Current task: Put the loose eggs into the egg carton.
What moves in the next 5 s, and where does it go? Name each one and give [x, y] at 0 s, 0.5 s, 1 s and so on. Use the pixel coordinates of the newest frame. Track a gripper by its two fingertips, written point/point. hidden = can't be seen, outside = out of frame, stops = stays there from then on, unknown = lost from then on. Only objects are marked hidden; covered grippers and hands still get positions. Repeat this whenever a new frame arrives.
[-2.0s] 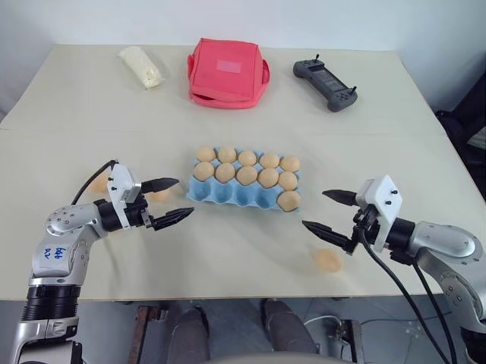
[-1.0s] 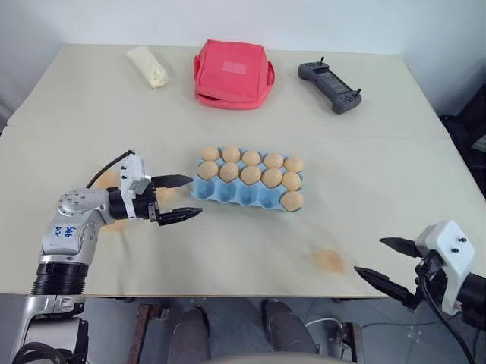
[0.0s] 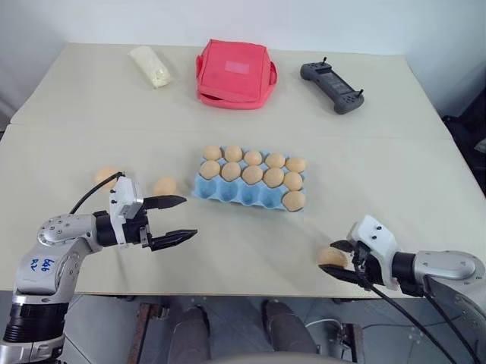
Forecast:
brown egg: [333, 259] [313, 197] [267, 187] [263, 196] [263, 196] [263, 196] [263, 196] [263, 196] [263, 196] [264, 196] [269, 196]
brown egg: hidden hidden hidden hidden [104, 224] [104, 224] [104, 224] [119, 207] [178, 154] [236, 176] [246, 188]
left gripper: [187, 199]/[198, 231] [181, 197]/[195, 228] [178, 192]/[193, 222] [170, 186]/[188, 214] [134, 169]/[165, 188] [103, 195]/[139, 202] [90, 215]/[127, 216] [106, 203]/[137, 205] [168, 145]/[196, 155] [233, 164]/[251, 182] [243, 166]/[258, 189]
right gripper: [330, 244]/[318, 265] [313, 185]/[299, 202] [267, 174]/[254, 193] [262, 174]/[249, 205] [278, 180]/[274, 216] [278, 182]/[280, 219] [278, 184]/[283, 220] [286, 185]/[288, 222] [302, 191]/[301, 228] [310, 194]/[304, 231] [312, 196]/[304, 233]

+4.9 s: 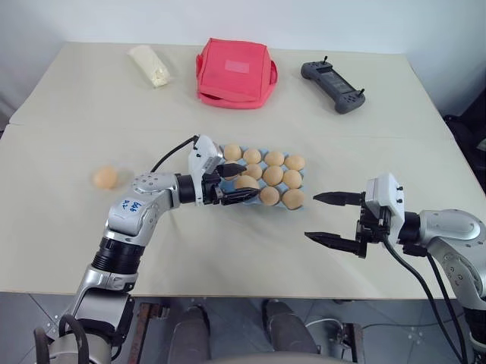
brown egg: [101, 180] [101, 180] hidden hidden [101, 180] [104, 180] [155, 159] [205, 167] [226, 187] stops
left gripper: [247, 168]/[260, 191] [212, 158]/[232, 179] [125, 159]/[157, 170] [90, 169]/[127, 175] [77, 162]/[114, 166] [92, 177]/[119, 179] [146, 156]/[170, 164] [199, 161]/[218, 176] [211, 173]/[227, 194] [140, 177]/[167, 190] [102, 201]/[135, 209]
right gripper: [313, 197]/[305, 234] [308, 193]/[301, 229] [298, 187]/[295, 223] [293, 186]/[292, 222] [291, 186]/[290, 222] [295, 190]/[293, 225] [302, 190]/[297, 225] [308, 192]/[300, 227] [311, 189]/[301, 224] [304, 185]/[298, 219] [296, 182]/[292, 217]

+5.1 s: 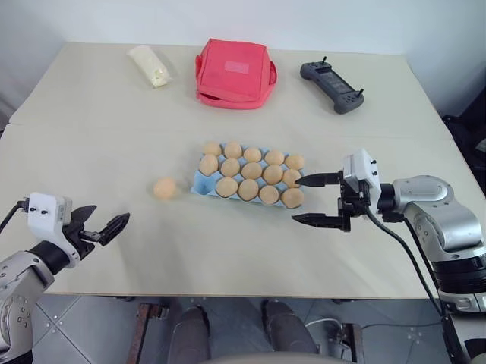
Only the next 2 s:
brown egg: [162, 190] [162, 190] [170, 175] [183, 162] [199, 174]
left gripper: [96, 206]/[130, 214] [155, 172]/[181, 184] [168, 165]/[188, 176] [183, 148]/[204, 161] [200, 153]/[221, 172]
right gripper: [295, 182]/[291, 217] [299, 188]/[295, 224] [310, 189]/[302, 224] [315, 188]/[304, 223] [315, 187]/[304, 221]

